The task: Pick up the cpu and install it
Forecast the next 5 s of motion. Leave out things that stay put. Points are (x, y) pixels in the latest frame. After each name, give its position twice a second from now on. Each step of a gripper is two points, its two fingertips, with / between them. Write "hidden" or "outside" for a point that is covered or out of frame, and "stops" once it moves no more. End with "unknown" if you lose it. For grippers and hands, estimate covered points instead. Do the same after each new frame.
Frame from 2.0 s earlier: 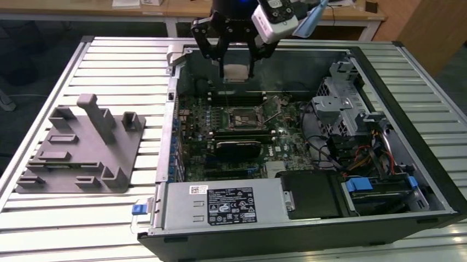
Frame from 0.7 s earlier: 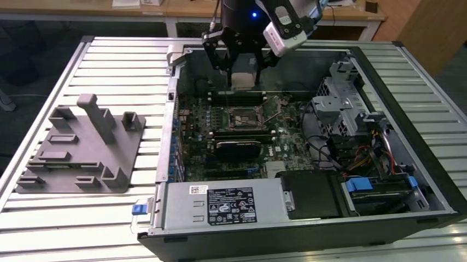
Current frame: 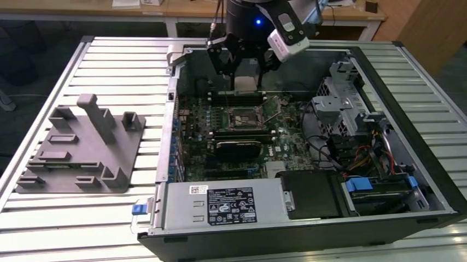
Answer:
silver square CPU: (245, 85) (247, 88) (248, 91) (250, 94) (251, 96) (251, 97) (252, 98) (252, 99) stops
gripper: (255, 86)/(233, 88) (257, 88)/(235, 91) (258, 92)/(236, 94) (260, 95)/(238, 97) (261, 98)/(239, 99) (261, 98)/(239, 99) (261, 99)/(239, 100) (261, 100)/(240, 101) (261, 101)/(240, 101) stops

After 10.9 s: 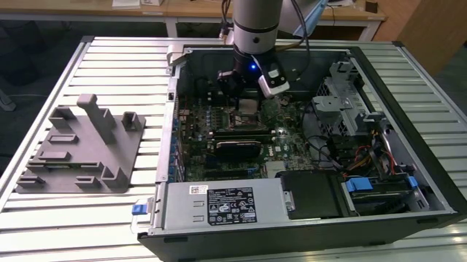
gripper: (257, 108)/(238, 107) (257, 109)/(239, 107) (257, 110)/(239, 107) (257, 111)/(240, 106) (257, 112)/(240, 106) (257, 113)/(241, 106) (257, 114)/(241, 106) (257, 115)/(242, 106) (256, 116)/(243, 106) stops

